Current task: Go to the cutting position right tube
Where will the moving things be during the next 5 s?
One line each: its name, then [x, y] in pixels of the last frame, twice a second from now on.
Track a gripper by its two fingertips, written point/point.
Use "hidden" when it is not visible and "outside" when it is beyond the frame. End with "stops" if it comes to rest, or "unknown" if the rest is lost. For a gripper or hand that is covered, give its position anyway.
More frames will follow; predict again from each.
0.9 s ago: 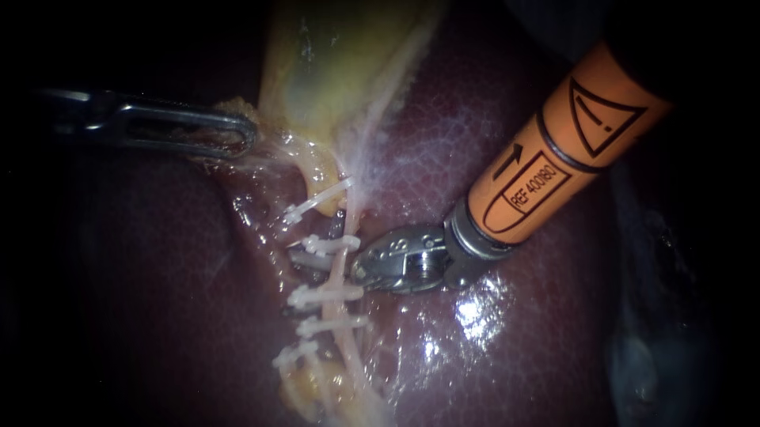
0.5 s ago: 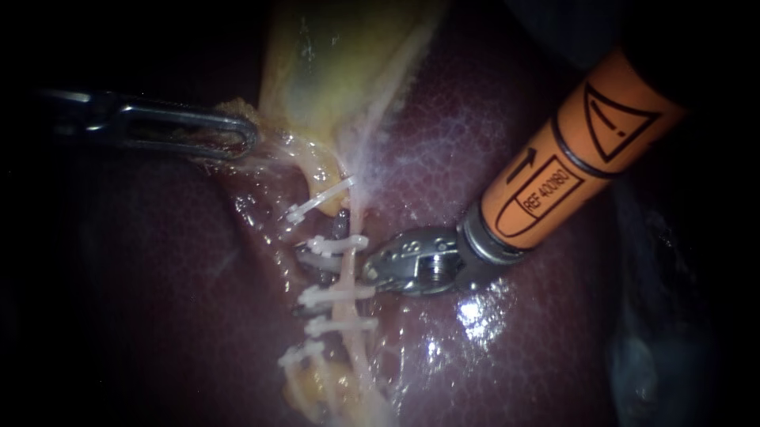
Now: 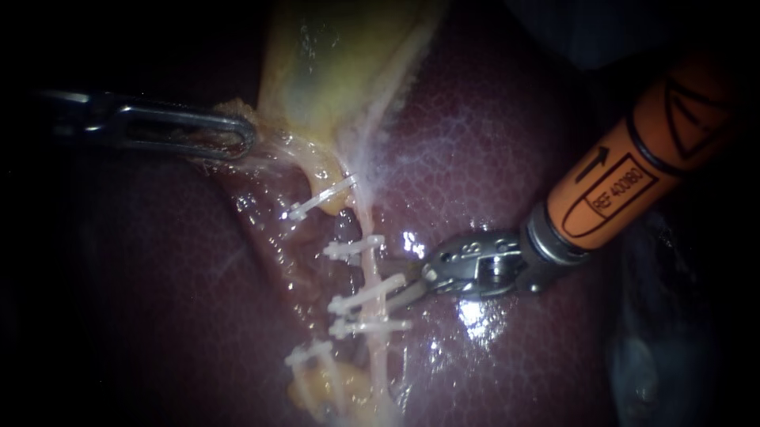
pale pink tube with white clips: [373, 291] [370, 291] [370, 291] [370, 291] [370, 291] [366, 291] [361, 291] [347, 288] [340, 287] [353, 285] [359, 287]
right gripper: [372, 267]/[375, 312] [363, 253]/[373, 312] [370, 256]/[385, 296] [371, 261]/[380, 285] [369, 268]/[372, 275] [338, 272]/[338, 285] [320, 274]/[337, 312] [289, 279]/[322, 326] [283, 254]/[300, 295] [294, 235]/[311, 265] [291, 249]/[312, 273]

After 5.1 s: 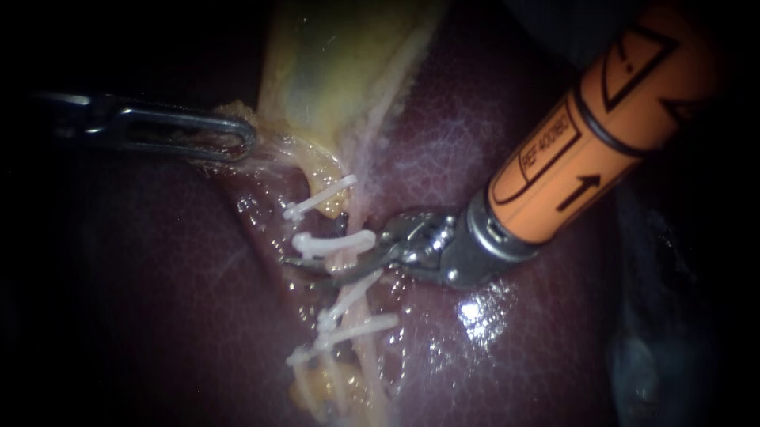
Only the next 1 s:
right gripper: [283, 260]/[303, 286] [275, 261]/[299, 313] [279, 248]/[306, 304]

